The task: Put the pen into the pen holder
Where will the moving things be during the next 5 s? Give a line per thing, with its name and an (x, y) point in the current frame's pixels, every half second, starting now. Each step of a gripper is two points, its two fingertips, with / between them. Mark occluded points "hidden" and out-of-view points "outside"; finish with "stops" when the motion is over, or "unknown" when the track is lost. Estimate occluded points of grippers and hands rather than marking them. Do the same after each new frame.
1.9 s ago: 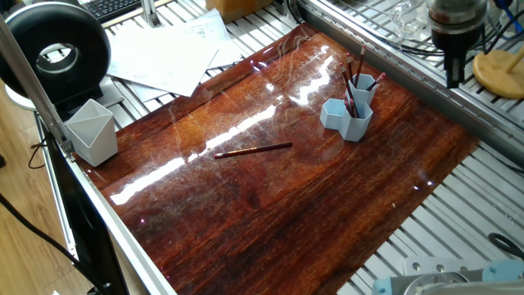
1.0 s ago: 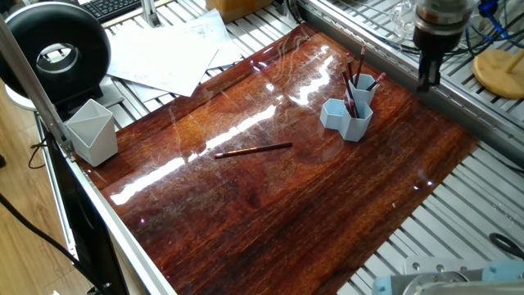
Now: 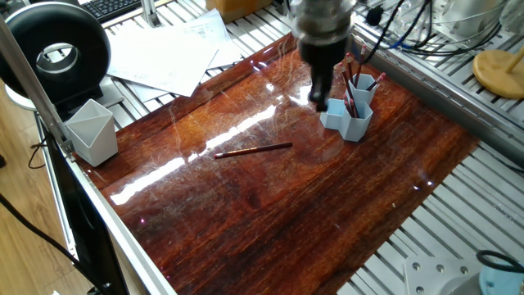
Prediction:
gripper: (323, 109)/(323, 108) (319, 113)/(319, 112) (331, 110)/(331, 106) (305, 118)/(304, 113) (301, 126)/(300, 112) (307, 126)/(304, 110) (277, 148)/(275, 132) (262, 154)/(261, 142) (269, 151)/(267, 137) (274, 146)/(270, 130) (274, 144)/(270, 128)

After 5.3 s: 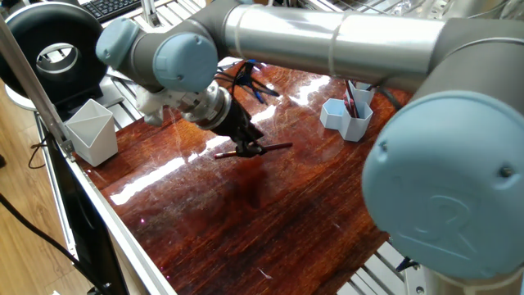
dark red pencil: (254, 150) (254, 150) (254, 151) (255, 157) (255, 157) (254, 156) (257, 146) (267, 129) (269, 125) (257, 129) (253, 131)
gripper: (264, 151)/(261, 136) (256, 157)/(253, 142) (252, 158)/(250, 147) (250, 157)/(249, 150) (248, 161)/(246, 148) (247, 156)/(247, 155) (246, 151)/(246, 151) (263, 129)/(263, 128) (266, 124)/(266, 123) (252, 128)/(252, 128) (250, 129)/(250, 128)

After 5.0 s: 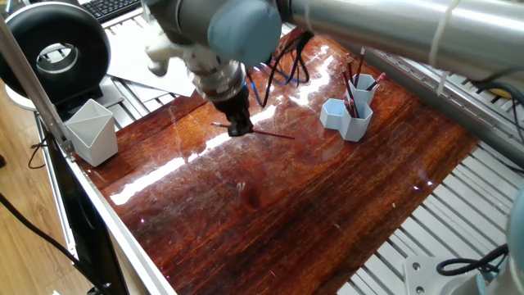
dark red pencil: (253, 131) (266, 107) (277, 88) (278, 76) (280, 63) (284, 53) (296, 54) (306, 45) (318, 33) (329, 29) (329, 32)
gripper: (250, 128)/(250, 128) (272, 95)/(272, 95) (273, 87)/(273, 87) (262, 84)/(262, 84) (262, 69)/(262, 69) (283, 51)/(282, 50) (299, 53)/(299, 52) (305, 44)/(305, 43) (315, 32)/(315, 32) (329, 27)/(329, 26) (326, 34)/(326, 34)

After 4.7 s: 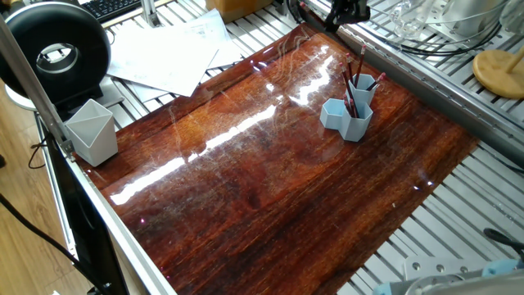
dark red pencil: (332, 30) (327, 34) (323, 37) (338, 39) (351, 41) (354, 46) (354, 53) (353, 60) (350, 66) (348, 70) (347, 73)
gripper: (329, 30)/(329, 30) (323, 34)/(322, 34) (322, 35)/(322, 34) (341, 37)/(340, 36) (350, 39)/(350, 39) (354, 45)/(354, 44) (355, 53)/(354, 53) (353, 61)/(353, 60) (350, 65)/(350, 65) (348, 69)/(348, 68) (347, 72)/(347, 72)

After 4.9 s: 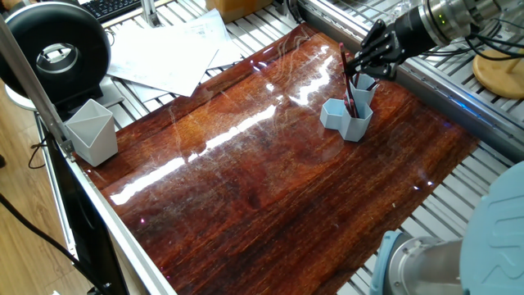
dark red pencil: (346, 73) (349, 74) (353, 75) (356, 75) (354, 75) (357, 80) (359, 84) (359, 89) (357, 93) stops
gripper: (347, 72)/(347, 71) (349, 73)/(349, 73) (357, 74)/(357, 74) (355, 75)/(355, 74) (353, 75)/(353, 75) (357, 79)/(357, 78) (360, 84)/(360, 84) (359, 88)/(359, 88) (357, 93)/(357, 91) (359, 102)/(359, 92) (361, 102)/(361, 93)

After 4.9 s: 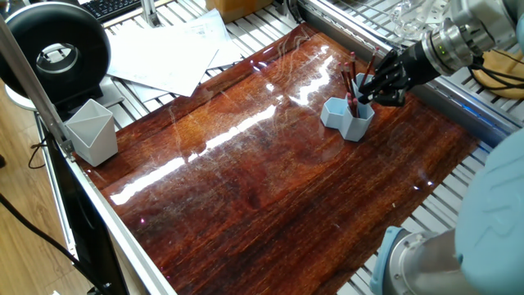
gripper: (360, 103)/(360, 93) (363, 99)/(364, 92) (375, 103)/(377, 96) (416, 111)/(416, 111) (437, 115)/(437, 115) (422, 117)/(422, 116) (394, 111)/(394, 111) (366, 115)/(366, 114) (343, 117)/(343, 117) (312, 114)/(313, 113) (309, 114)/(309, 114)

